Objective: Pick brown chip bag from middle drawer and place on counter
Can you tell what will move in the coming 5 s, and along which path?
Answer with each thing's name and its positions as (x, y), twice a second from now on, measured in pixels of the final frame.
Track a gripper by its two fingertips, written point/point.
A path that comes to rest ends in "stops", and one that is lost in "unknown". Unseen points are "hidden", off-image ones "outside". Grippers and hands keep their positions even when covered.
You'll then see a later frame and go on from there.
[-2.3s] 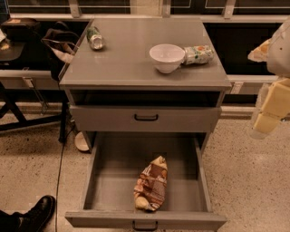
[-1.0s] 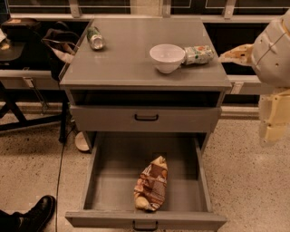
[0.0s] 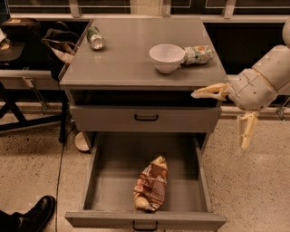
robot gripper: (192, 95)/(243, 150) (191, 96)/(239, 153) (186, 106)/(231, 165) (181, 125)/(223, 182) (177, 138)/(213, 192) (176, 145)/(205, 198) (174, 147)/(195, 201) (166, 147)/(186, 196) (162, 150)/(181, 198) (160, 153)/(178, 201) (159, 154)/(176, 202)

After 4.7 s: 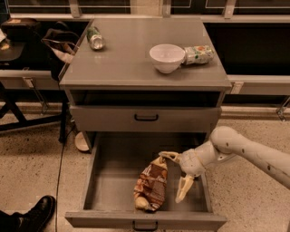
brown chip bag: (151, 186) (151, 186) (151, 186) (151, 186) (151, 187) (151, 188) (150, 189) (148, 190) (147, 191) (147, 192) (146, 193)
robot gripper: (159, 154)/(177, 202) (158, 154)/(175, 200) (158, 152)/(173, 197) (157, 154)/(171, 198) (157, 156)/(169, 200) (157, 158)/(168, 203) (156, 160)/(167, 204) (154, 165)/(161, 198) (154, 169)/(158, 193) (155, 173)/(157, 189) (155, 177)/(156, 185)

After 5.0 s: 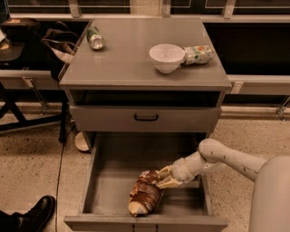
brown chip bag: (146, 193) (145, 192) (147, 188) (150, 175) (152, 159) (153, 143) (154, 137) (143, 118) (132, 98) (117, 80) (102, 66)
robot gripper: (155, 177)/(156, 185) (154, 174)/(155, 182) (155, 168)/(156, 177) (158, 153)/(159, 163) (160, 136)/(161, 147) (161, 118)/(163, 130) (162, 112)/(164, 125) (155, 91)/(155, 104) (147, 69)/(147, 84) (131, 48)/(130, 63) (113, 34)/(113, 48)

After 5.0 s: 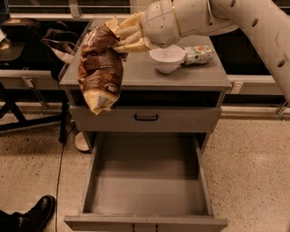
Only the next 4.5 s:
brown chip bag: (102, 66) (91, 59) (92, 57) (94, 54) (98, 46) (102, 38) (105, 35) (105, 35) (104, 35) (104, 49)
robot gripper: (113, 34)/(113, 48) (101, 27)/(100, 41) (100, 25)/(99, 39) (102, 23)/(101, 36) (106, 16)/(105, 28) (110, 9)/(110, 20) (113, 7)/(113, 16) (113, 6)/(113, 16) (113, 4)/(113, 19) (115, 1)/(118, 36)

